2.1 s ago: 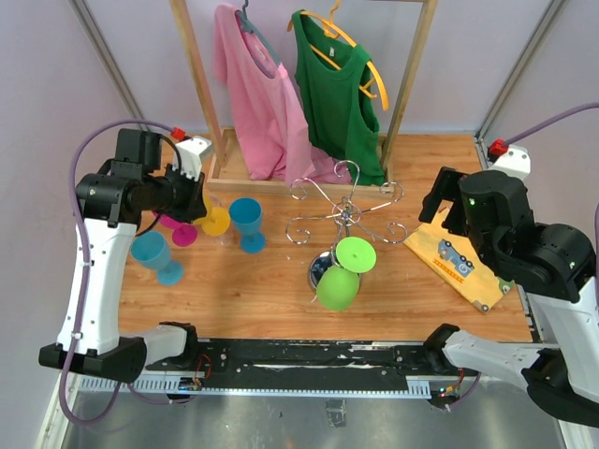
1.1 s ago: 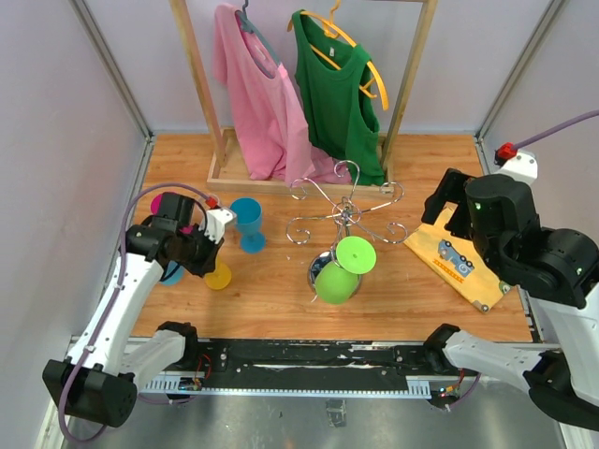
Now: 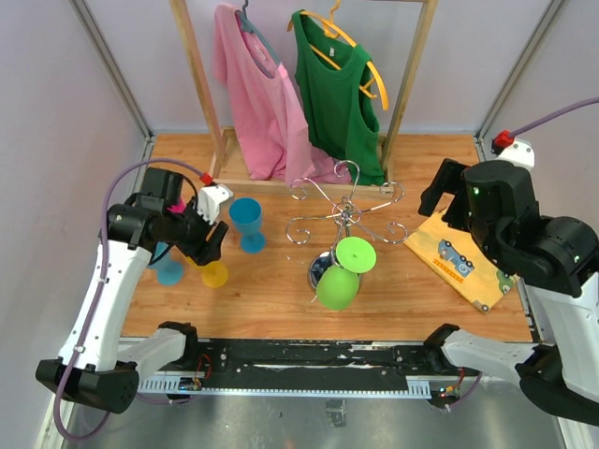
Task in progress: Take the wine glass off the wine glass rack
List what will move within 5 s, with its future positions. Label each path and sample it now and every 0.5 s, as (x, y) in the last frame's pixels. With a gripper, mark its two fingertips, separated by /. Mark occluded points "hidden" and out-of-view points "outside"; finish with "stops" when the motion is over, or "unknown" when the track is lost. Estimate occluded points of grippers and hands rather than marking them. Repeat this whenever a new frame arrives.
robot's left gripper: (205, 240)/(221, 256) (207, 197)/(229, 212) (218, 173)/(242, 182) (227, 164)/(250, 171) (239, 164)/(260, 168) (240, 163)/(261, 167) (242, 164)/(262, 168) (242, 164)/(262, 168) (241, 162)/(262, 167) (242, 159)/(263, 164) (243, 155)/(263, 161)
robot's right gripper: (426, 192)/(470, 206) (474, 179)/(506, 208) (440, 214)/(456, 246) (419, 249)/(426, 281) (414, 243)/(414, 273) (409, 244)/(407, 273) (401, 247)/(397, 275) (411, 234)/(406, 261) (416, 225)/(414, 252) (464, 184)/(461, 218) (538, 110)/(529, 149)

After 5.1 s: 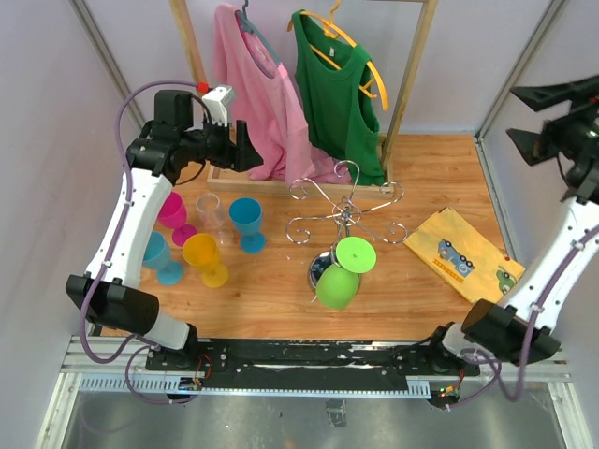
robot's left gripper: (242, 154)/(263, 160) (241, 157)/(261, 164) (241, 158)/(261, 165) (241, 161)/(261, 168) (240, 163)/(260, 170) (241, 166)/(260, 173) (241, 167)/(261, 173) (242, 167)/(261, 174) (237, 154)/(258, 162) (238, 141)/(257, 153) (244, 147)/(262, 156)
robot's right gripper: (513, 90)/(509, 128) (400, 121)/(414, 151) (342, 170)/(362, 195) (343, 197)/(360, 220) (357, 222)/(373, 243) (367, 232)/(384, 252) (360, 228)/(379, 247) (394, 154)/(418, 176) (369, 110)/(398, 133) (455, 112)/(481, 142) (436, 152)/(448, 180)

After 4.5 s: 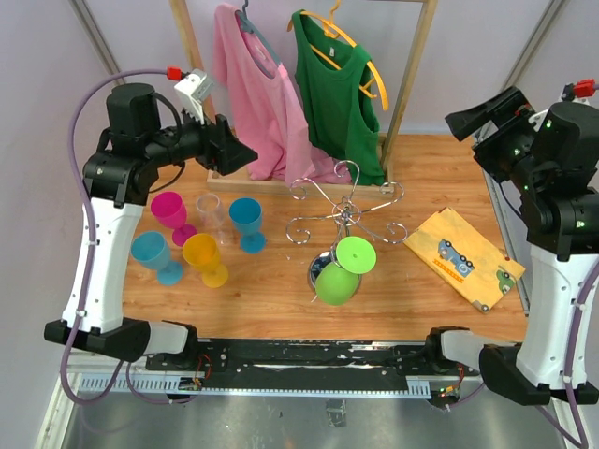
robot's left gripper: (238, 141)/(258, 153) (244, 147)/(262, 156) (245, 151)/(263, 158) (245, 154)/(263, 162) (245, 155)/(263, 162) (247, 155)/(265, 162) (247, 158)/(265, 166) (248, 159)/(266, 166) (248, 159)/(266, 166) (249, 165)/(266, 171) (249, 167)/(266, 174)
robot's right gripper: (452, 117)/(477, 146) (436, 155)/(447, 183) (359, 139)/(374, 162) (424, 187)/(430, 207) (380, 198)/(393, 220) (356, 160)/(369, 183) (333, 197)/(347, 214) (346, 223)/(360, 238) (351, 229)/(366, 245) (334, 243)/(350, 257) (320, 263)/(334, 273)

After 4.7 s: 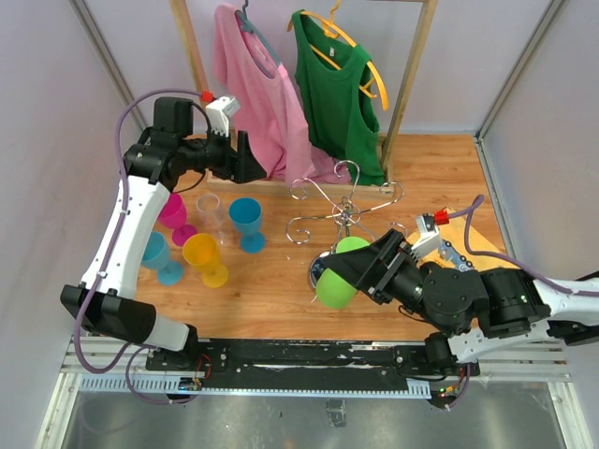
robot's left gripper: (249, 167)/(266, 173) (249, 168)/(266, 176) (249, 170)/(266, 179) (251, 171)/(267, 180) (251, 171)/(267, 180) (254, 167)/(269, 177) (254, 166)/(269, 176) (252, 169)/(268, 181) (249, 168)/(265, 180) (268, 183)/(278, 195) (288, 200)/(292, 204)
robot's right gripper: (326, 256)/(341, 268) (323, 268)/(335, 278) (326, 264)/(335, 276) (327, 258)/(340, 269) (351, 228)/(378, 231) (403, 190)/(427, 164) (323, 254)/(362, 208) (307, 269)/(342, 222) (289, 204)/(328, 173) (441, 168)/(496, 169) (422, 173)/(471, 173)

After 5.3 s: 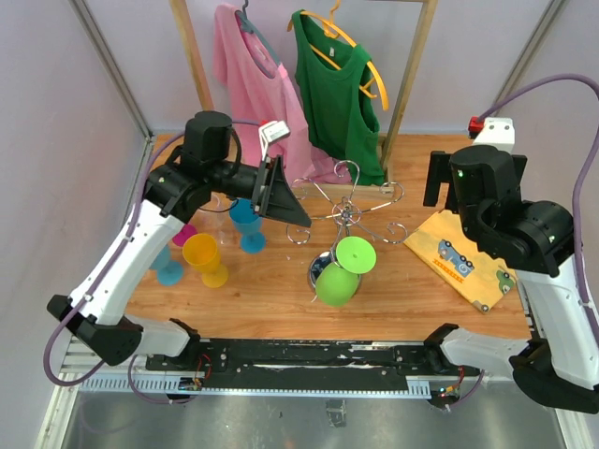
robot's left gripper: (309, 221)/(312, 221) (327, 237)/(334, 234) (336, 235)/(344, 231) (337, 237)/(344, 233) (332, 237)/(339, 236) (331, 235)/(340, 235) (335, 233)/(343, 233) (339, 239)/(348, 239) (342, 241)/(350, 242) (343, 243)/(349, 244) (344, 246)/(346, 247)
robot's right gripper: (439, 182)/(489, 186) (446, 189)/(497, 195) (449, 197)/(499, 204) (452, 199)/(502, 207) (451, 200)/(500, 208) (451, 201)/(500, 209) (450, 205)/(500, 213) (453, 208)/(502, 217) (454, 210)/(503, 219) stops

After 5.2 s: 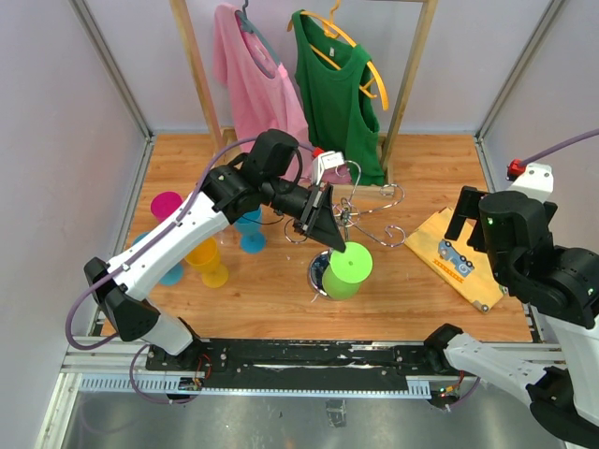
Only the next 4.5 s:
green plastic wine glass: (346, 270) (342, 264) (340, 260) (339, 260) (337, 262) (335, 262) (332, 264) (328, 262) (329, 255) (335, 254)
robot's left gripper: (345, 248)/(345, 248) (341, 241)/(341, 241) (337, 231)/(337, 231) (338, 231)/(338, 231) (334, 233)/(335, 233) (332, 235)/(332, 235) (329, 240)/(329, 240) (322, 235)/(322, 235) (324, 227)/(324, 227) (335, 229)/(335, 229)

